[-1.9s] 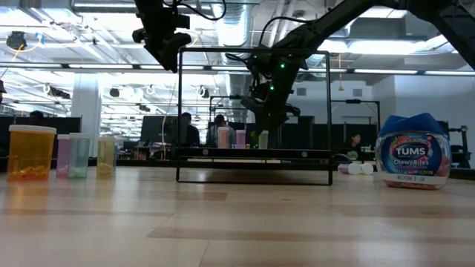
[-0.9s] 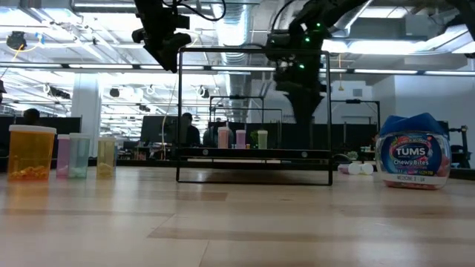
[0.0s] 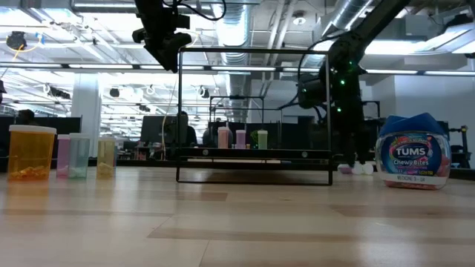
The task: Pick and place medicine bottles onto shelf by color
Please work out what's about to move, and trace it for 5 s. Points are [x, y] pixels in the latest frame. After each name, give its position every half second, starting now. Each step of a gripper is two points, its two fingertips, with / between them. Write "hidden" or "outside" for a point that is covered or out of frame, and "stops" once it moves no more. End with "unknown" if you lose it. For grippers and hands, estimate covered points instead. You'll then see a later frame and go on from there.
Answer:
blue bottle with pink pills: [350, 169] [344, 169] [341, 159] [330, 114] [307, 49] [284, 7] [274, 1] [274, 2] [274, 1] hidden hidden
robot's left gripper: [169, 70]/[175, 72] [169, 70]/[175, 72] [169, 70]/[175, 72] [188, 77]/[193, 77] [242, 31]/[241, 26] outside outside [268, 4]/[265, 4] [267, 3]/[266, 3] outside outside
robot's right gripper: [351, 167]/[363, 163] [344, 171]/[354, 168] [343, 166]/[352, 164] [339, 116]/[346, 117] [315, 43]/[319, 52] outside/[292, 9] outside/[284, 7] outside/[282, 7] outside/[283, 8] outside outside

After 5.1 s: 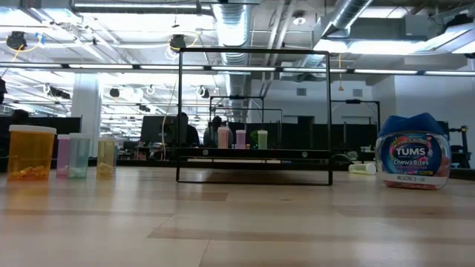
blue bottle with pink pills: hidden hidden hidden hidden hidden [278, 52] [279, 98] [278, 125] [275, 139] stops
robot's left gripper: outside outside outside outside outside [236, 44]/[247, 41] [205, 76]/[215, 78] [194, 84]/[202, 87] stops
robot's right gripper: outside outside outside outside outside [280, 12]/[281, 16] [276, 96]/[280, 98] [273, 122]/[279, 123] [271, 134]/[277, 135] stops

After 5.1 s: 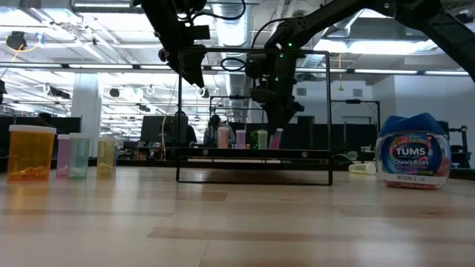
robot's left gripper: [193, 84]/[202, 88] [193, 84]/[202, 88] [193, 84]/[201, 88] [198, 86]/[205, 87] [200, 85]/[207, 86] [204, 83]/[212, 83] stops
robot's right gripper: [272, 134]/[278, 135] [268, 134]/[276, 135] [266, 126]/[274, 128] [285, 103]/[293, 103] [335, 124]/[346, 123] [360, 147]/[371, 145] [357, 156]/[368, 155] [357, 164]/[369, 164] [356, 164]/[367, 163] [359, 171]/[370, 171] [359, 171]/[366, 171]

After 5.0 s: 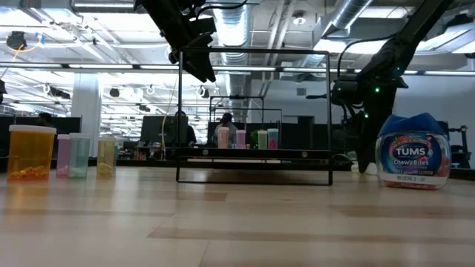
pale yellow pill bottle: [364, 169] [342, 116] [325, 67] hidden hidden hidden hidden hidden hidden hidden hidden
robot's left gripper: [205, 82]/[213, 82] [232, 64]/[237, 56] [265, 7]/outside outside outside outside outside outside outside outside outside
robot's right gripper: [359, 171]/[366, 171] [342, 126]/[349, 128] [305, 30]/[308, 42] outside outside outside outside/[291, 8] outside/[279, 1] outside outside outside

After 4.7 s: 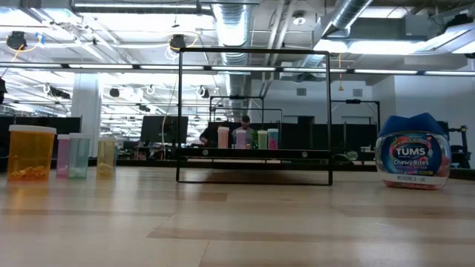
pale yellow pill bottle: hidden hidden hidden hidden [281, 26] [275, 51] [264, 93] [257, 121] [255, 128] [254, 134] [261, 138]
robot's left gripper: outside outside outside outside [251, 18]/[260, 15] [184, 80]/[196, 85] [163, 87]/[173, 95] [147, 89]/[154, 99] stops
robot's right gripper: outside outside outside outside outside [273, 71]/[276, 73] [261, 102]/[266, 104] [255, 118]/[260, 120] [256, 123]/[262, 124] [253, 131]/[258, 132] [255, 132]/[260, 132]

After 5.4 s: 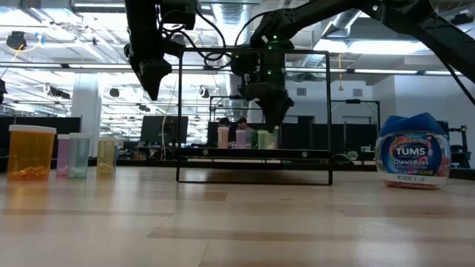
pale yellow pill bottle: [272, 138] [281, 137] [276, 138] stops
blue bottle with pink pills: [111, 155] [111, 155] [111, 155] [111, 155] [111, 155] [111, 155] [111, 155] [111, 155] [110, 155] [146, 133] [191, 105]
robot's left gripper: [147, 91]/[154, 100] [148, 91]/[155, 100] [149, 91]/[155, 100] [149, 91]/[155, 100] [143, 94]/[146, 102] [110, 128]/[119, 133] [109, 130]/[122, 135] [100, 146]/[115, 151] [106, 148]/[115, 151] [132, 134]/[138, 134] [191, 102]/[195, 101]
robot's right gripper: [272, 133]/[275, 133] [283, 132]/[286, 133] [279, 132]/[284, 133] [280, 128]/[285, 129] [284, 88]/[288, 90] [313, 89]/[317, 92] [314, 89]/[318, 92] [312, 101]/[317, 103] [312, 101]/[316, 103] [313, 102]/[317, 103] [318, 103]/[321, 105]

